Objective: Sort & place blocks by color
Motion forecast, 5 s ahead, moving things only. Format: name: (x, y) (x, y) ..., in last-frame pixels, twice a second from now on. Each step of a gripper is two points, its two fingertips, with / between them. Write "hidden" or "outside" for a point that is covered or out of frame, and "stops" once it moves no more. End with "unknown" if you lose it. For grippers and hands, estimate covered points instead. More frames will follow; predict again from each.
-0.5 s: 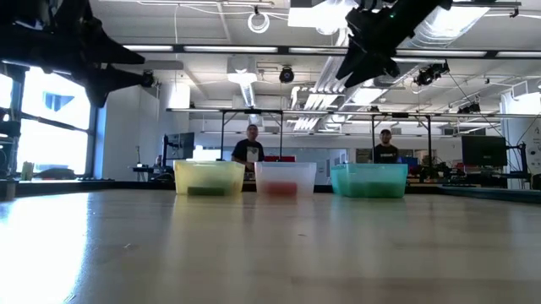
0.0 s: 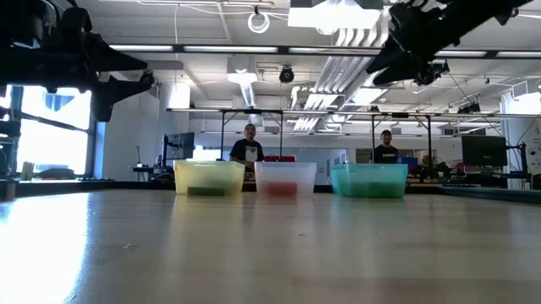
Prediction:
robot's right gripper: (364, 73)/(369, 81) (400, 62)/(403, 73) (413, 80)/(414, 92) (408, 94)/(408, 107) stops

